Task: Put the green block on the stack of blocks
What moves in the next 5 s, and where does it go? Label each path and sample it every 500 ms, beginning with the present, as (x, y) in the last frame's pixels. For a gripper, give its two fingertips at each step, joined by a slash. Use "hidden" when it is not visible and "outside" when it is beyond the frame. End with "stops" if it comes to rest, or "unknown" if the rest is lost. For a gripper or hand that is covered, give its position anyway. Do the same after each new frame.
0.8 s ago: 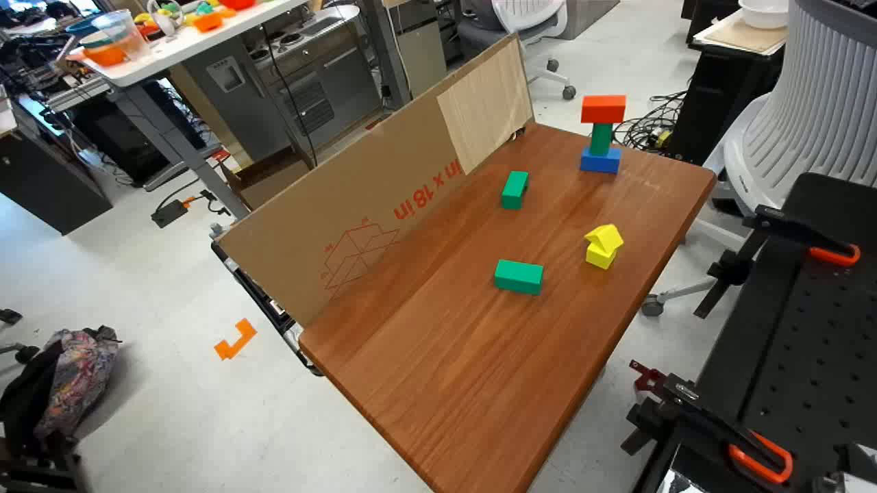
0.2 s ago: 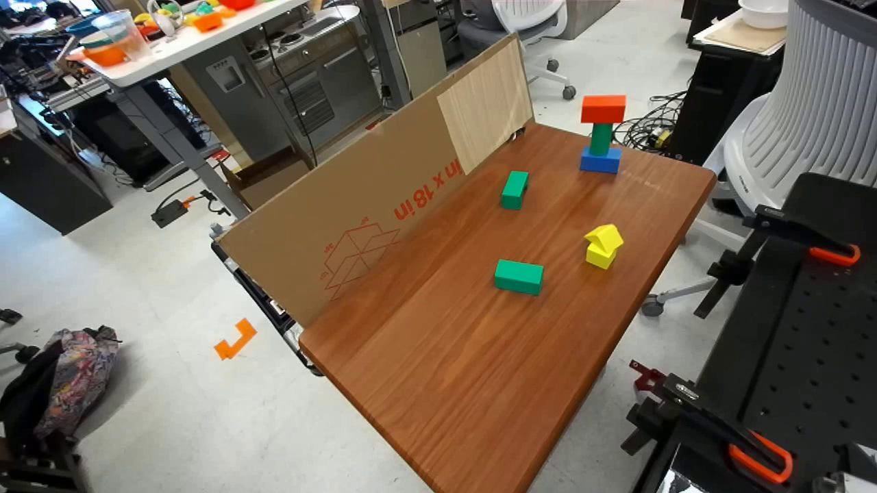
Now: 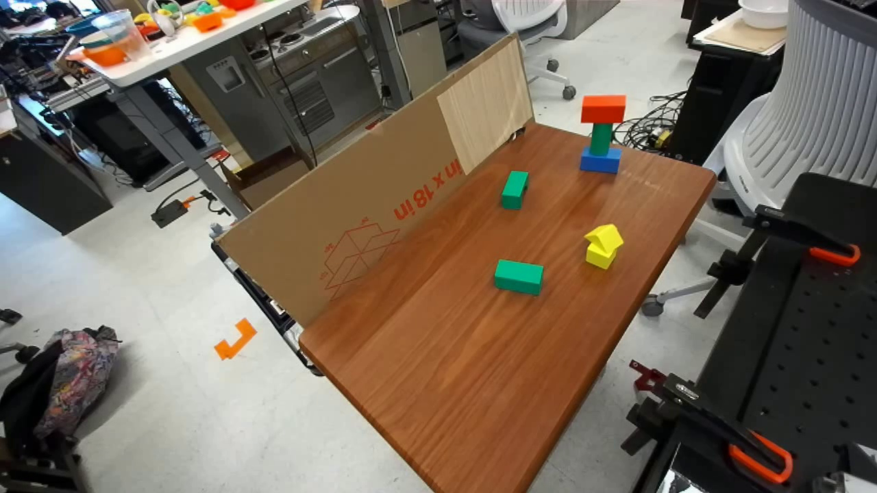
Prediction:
gripper: outside outside outside (766, 151)/(737, 224) (709, 182)/(679, 243) (649, 210)/(618, 264) (594, 223)/(559, 276) (570, 206)/(541, 259) (565, 223)/(539, 276) (558, 245)/(535, 297) (545, 264)/(532, 293)

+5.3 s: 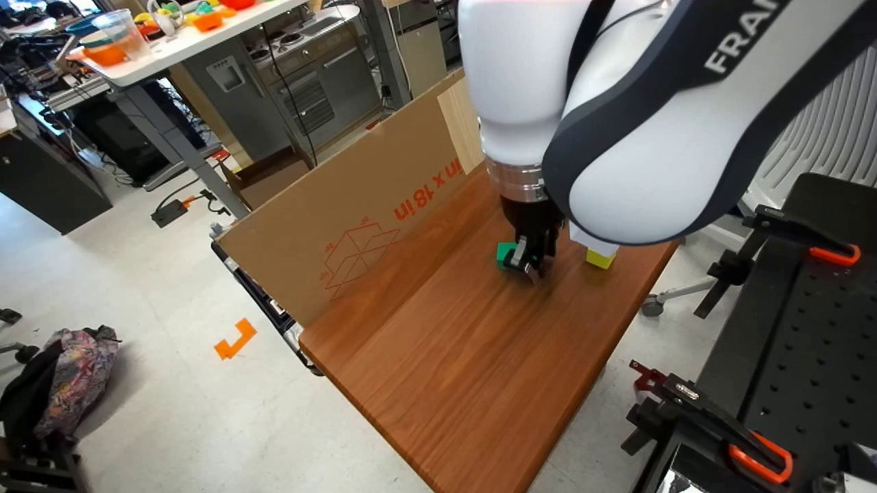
green rectangular block: (521, 259) (568, 148) (638, 55) (642, 47) (621, 67) (614, 80) (609, 83) (605, 85) (604, 89) stops
gripper: (546, 254)/(536, 274) (589, 153)/(576, 171) (678, 45)/(661, 61) (692, 54)/(675, 70) (650, 75)/(636, 88) (642, 88)/(629, 101) (636, 85)/(623, 98) (633, 89)/(620, 102) (634, 89)/(621, 103) (642, 82)/(614, 111) (643, 52)/(612, 85)

